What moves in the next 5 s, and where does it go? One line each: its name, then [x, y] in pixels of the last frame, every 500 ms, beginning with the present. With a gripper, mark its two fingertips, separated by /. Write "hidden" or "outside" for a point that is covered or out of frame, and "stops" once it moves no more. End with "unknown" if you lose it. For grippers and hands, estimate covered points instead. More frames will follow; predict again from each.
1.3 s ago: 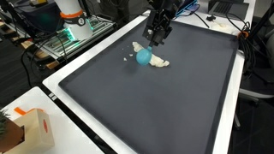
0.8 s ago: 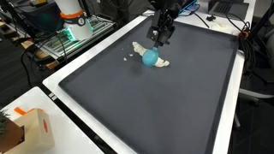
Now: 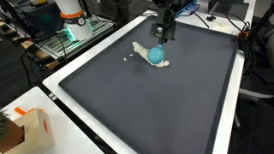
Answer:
blue plastic scoop: [157, 54] [158, 49] [159, 45] [160, 41] [160, 39] [159, 37] [155, 36] [150, 35] [145, 34] [145, 32] [144, 29]
gripper: [160, 39]/[165, 42] [162, 34]/[166, 37] [161, 30]/[164, 31] [162, 29]/[165, 27] [160, 30]/[162, 25] [158, 32]/[161, 25] [156, 32]/[159, 24] [148, 33]/[151, 25] [142, 34]/[145, 25] [141, 32]/[144, 23] [141, 31]/[144, 22]

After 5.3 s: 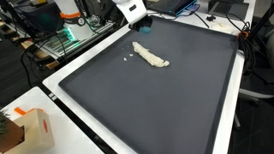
blue plastic scoop: [144, 27] [144, 19] [144, 13] [142, 10] [141, 7] [141, 6] [141, 5] [142, 9] [143, 19] [144, 23] [144, 29]
gripper: [141, 27]/[144, 18] [141, 17]/[145, 7] [138, 7]/outside outside outside outside outside outside [139, 17]/[142, 6] [139, 24]/[139, 13] [140, 33]/[140, 21]

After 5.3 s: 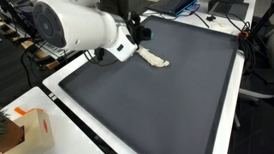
blue plastic scoop: [146, 35] [146, 46] [146, 50] [146, 52] stops
gripper: [141, 40]/[141, 29] [140, 50]/[141, 40] [140, 54]/[142, 44] [140, 56]/[142, 47] [138, 58]/[141, 49] [138, 59]/[141, 49] stops

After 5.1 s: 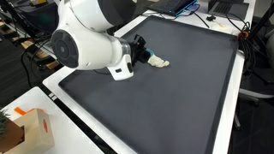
blue plastic scoop: [146, 53] [144, 51] [142, 49] [143, 44] [140, 38] [138, 33] [142, 32] [146, 31] [145, 30] [145, 31] [141, 41]
gripper: [139, 58]/[143, 49] [139, 56]/[143, 47] [138, 53]/[142, 44] [139, 46]/[143, 36] [136, 37]/[141, 27] [135, 28]/[140, 19] [141, 22]/[146, 15] [145, 20]/[150, 14] [143, 18]/[148, 12] [143, 19]/[149, 13] [140, 27]/[149, 25]

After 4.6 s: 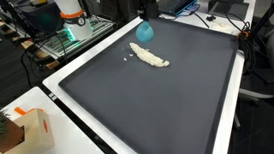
blue plastic scoop: [145, 32] [140, 43] [132, 52] [125, 56] [126, 60] [130, 63] [132, 64] [135, 65] [137, 64] [140, 63] [140, 60]
gripper: [143, 20]/[149, 15] [139, 29]/[149, 27] [132, 37]/[143, 40] [128, 41]/[137, 46] [131, 47]/[139, 51] [136, 52]/[143, 56] [139, 54]/[145, 57] [142, 54]/[146, 56] [145, 53]/[148, 55] [149, 52]/[150, 54] [149, 49]/[149, 50]

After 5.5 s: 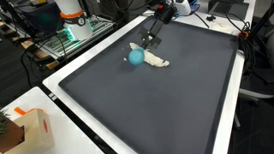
blue plastic scoop: [137, 56] [138, 52] [141, 48] [147, 44] [152, 40] [154, 35] [156, 33] [156, 33] [156, 34] [156, 40] [155, 46]
gripper: [146, 45]/[145, 46] [146, 41]/[144, 41] [148, 36]/[146, 36] [152, 31]/[150, 31] [154, 28]/[152, 25] [154, 26]/[153, 21] [152, 27]/[152, 19] [151, 29]/[153, 20] [151, 31]/[152, 20] [150, 40]/[153, 29] [150, 47]/[154, 38]

